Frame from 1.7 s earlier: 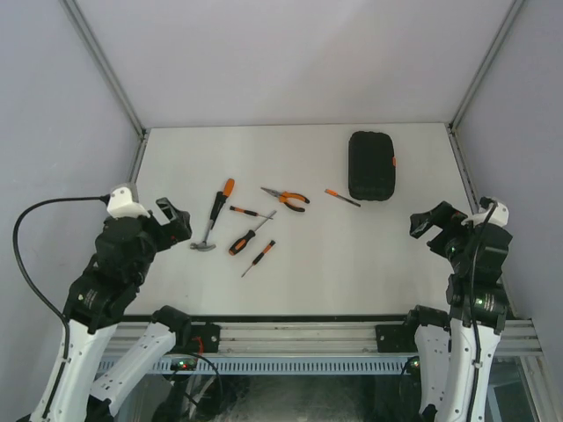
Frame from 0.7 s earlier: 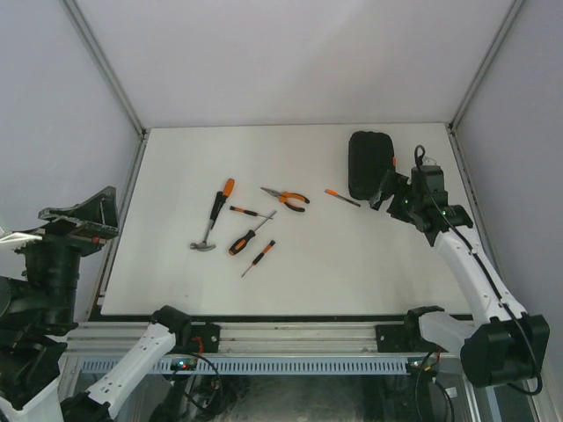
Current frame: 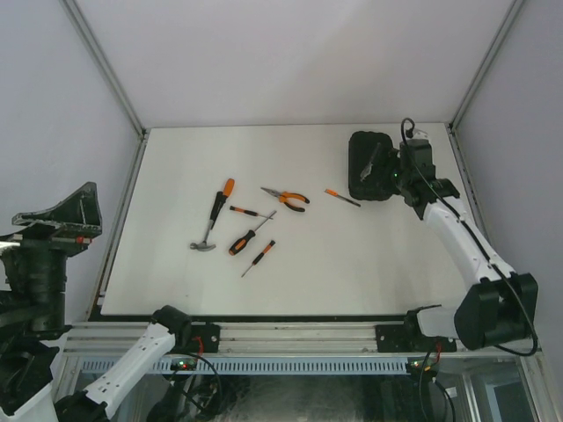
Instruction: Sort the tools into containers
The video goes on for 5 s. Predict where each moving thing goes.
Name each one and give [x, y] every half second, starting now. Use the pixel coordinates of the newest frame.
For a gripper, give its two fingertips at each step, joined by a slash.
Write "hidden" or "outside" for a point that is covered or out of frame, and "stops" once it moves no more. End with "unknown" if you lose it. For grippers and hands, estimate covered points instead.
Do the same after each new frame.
black tool case: [371, 165] [371, 165] [371, 165] [371, 165] [371, 165] [370, 168] [369, 171] [368, 174] [368, 192] [373, 209] [379, 226]
robot's left gripper: [68, 197]/[92, 179] [70, 188]/[92, 173] [79, 182]/[102, 168] [92, 178]/[117, 163] [112, 177]/[140, 162] [169, 200]/[200, 190] [189, 218]/[218, 209] [192, 220]/[221, 210] [191, 222]/[220, 212] [192, 225]/[220, 216] [192, 229]/[220, 220]
robot's right gripper: [364, 174]/[392, 184] [364, 161]/[391, 169] [372, 139]/[399, 147] [374, 128]/[400, 137] [375, 118]/[400, 127] [375, 119]/[398, 128] [373, 131]/[394, 141] [364, 137]/[384, 144] [355, 154]/[375, 158] [363, 182]/[384, 188] [378, 185]/[402, 197]

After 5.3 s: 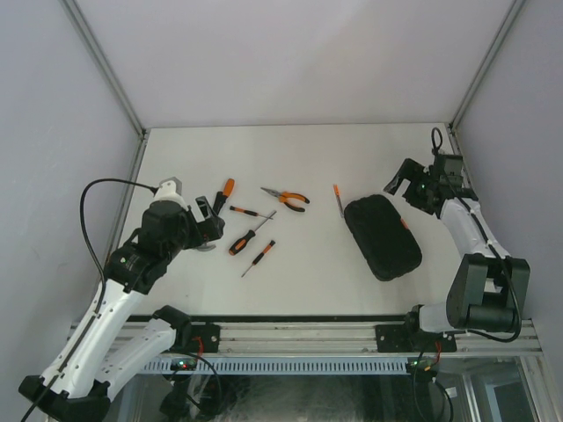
black tool case: [383, 237] [373, 242] [362, 246] [352, 251] [340, 251] [332, 251] [327, 251] stops
robot's left gripper: [193, 230]/[221, 221] [194, 230]/[222, 222] [193, 230]/[222, 221] [196, 229]/[224, 221] [196, 229]/[225, 221] [202, 223]/[230, 216] [231, 223]/[257, 220] [270, 231]/[295, 233] [286, 236]/[308, 239] [295, 241]/[314, 244] [302, 242]/[316, 244]
robot's right gripper: [386, 189]/[410, 202] [375, 206]/[398, 218] [354, 227]/[377, 236] [367, 231]/[391, 241] [352, 248]/[375, 259] [327, 259]/[348, 266] [347, 241]/[371, 252] [349, 246]/[366, 259] [343, 246]/[358, 259] [340, 244]/[353, 258] [338, 242]/[349, 256]

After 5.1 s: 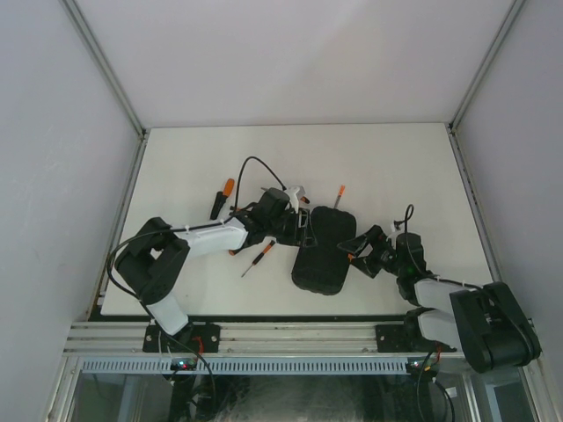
robot's right gripper: [338, 244]/[348, 259] [340, 245]/[350, 260] [338, 243]/[344, 254] [339, 243]/[346, 253] [342, 243]/[352, 253] [344, 242]/[356, 251] [349, 243]/[361, 250] [358, 246]/[366, 253] [359, 246]/[364, 251] [363, 247]/[369, 253] [370, 254]/[374, 259]

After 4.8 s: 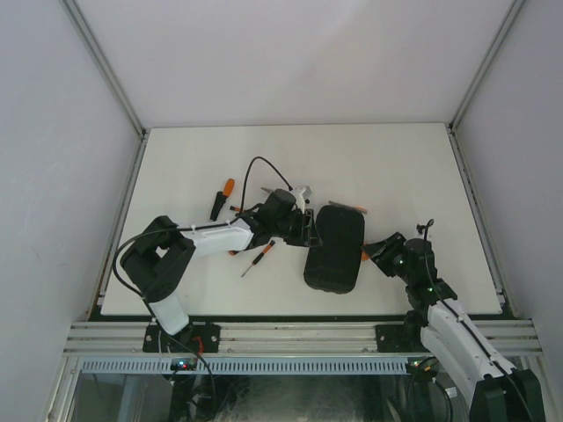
black tool case: [334, 249] [333, 249] [331, 249] [330, 249] [329, 249] [329, 249] [329, 248] [328, 247] stops
robot's left gripper: [312, 243]/[321, 244] [312, 243]/[321, 244] [312, 243]/[319, 244] [304, 243]/[313, 244] [297, 246]/[298, 246] [300, 255]/[300, 255] [303, 259]/[303, 259] [303, 259]/[303, 259] [303, 259]/[303, 259] stops
robot's right gripper: [365, 248]/[371, 255] [376, 260]/[381, 266] [359, 252]/[369, 261] [357, 246]/[366, 253] [357, 247]/[365, 254] [353, 247]/[362, 255] [345, 244]/[354, 250] [344, 241]/[353, 247] [335, 233]/[343, 238] [330, 229]/[337, 233] [321, 224]/[328, 228]

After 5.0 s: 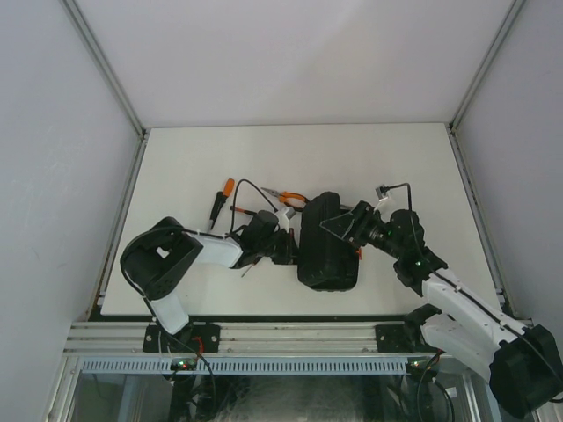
black tool case: [328, 243] [331, 248] [335, 255] stops
robot's right gripper: [321, 224]/[329, 228] [312, 227]/[320, 231] [318, 230]/[330, 235] [342, 240]/[363, 251] [349, 250]/[368, 264] [344, 258]/[361, 272] stops

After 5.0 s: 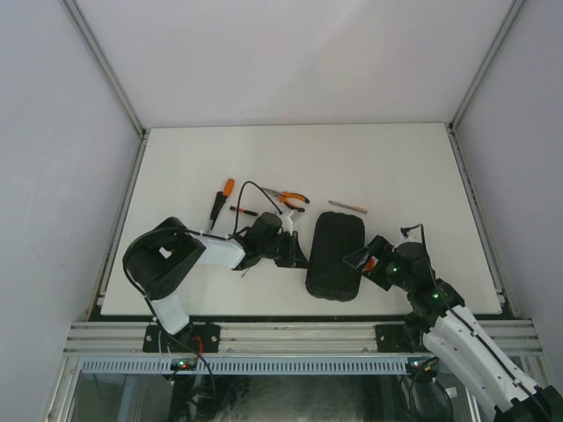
black tool case: [335, 256] [335, 256] [338, 257] [337, 254] [336, 252] [338, 252] [349, 251] [359, 251] [361, 251] [348, 253] [341, 255]
robot's left gripper: [310, 266]/[310, 266] [310, 267]/[310, 267] [311, 267]/[311, 267] [311, 267]/[311, 267] [312, 268]/[312, 268] [313, 268]/[313, 268] [307, 254]/[308, 254] [282, 241]/[283, 241] [267, 239]/[268, 239] [251, 240]/[252, 240] [240, 246]/[241, 246]
robot's right gripper: [345, 259]/[362, 272] [344, 259]/[361, 271] [344, 263]/[363, 275] [345, 258]/[361, 269] [339, 251]/[349, 260] [340, 257]/[347, 261] [349, 252]/[356, 255] [350, 251]/[358, 253] [333, 252]/[343, 250] [307, 261]/[328, 254] [315, 268]/[339, 261]

